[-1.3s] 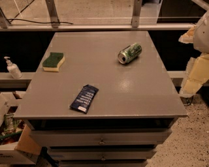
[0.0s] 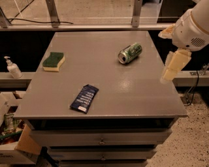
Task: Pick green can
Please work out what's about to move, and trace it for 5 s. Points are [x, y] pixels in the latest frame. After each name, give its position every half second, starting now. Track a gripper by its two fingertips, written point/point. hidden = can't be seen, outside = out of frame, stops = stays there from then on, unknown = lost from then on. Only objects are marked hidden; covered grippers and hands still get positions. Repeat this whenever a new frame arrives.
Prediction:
green soda can: [130, 53] [130, 53] [130, 53] [130, 53] [130, 53] [130, 53] [130, 53] [130, 53] [130, 52] [129, 50] [127, 47]
robot gripper with yellow fingers: [159, 36]/[164, 82] [146, 35]/[154, 76] [135, 33]/[145, 69] [128, 31]/[139, 66] [127, 31]/[140, 66] [125, 31]/[141, 65] [123, 32]/[140, 64] [122, 36]/[139, 63] [124, 40]/[137, 60] [126, 42]/[135, 56] [125, 40]/[132, 54]

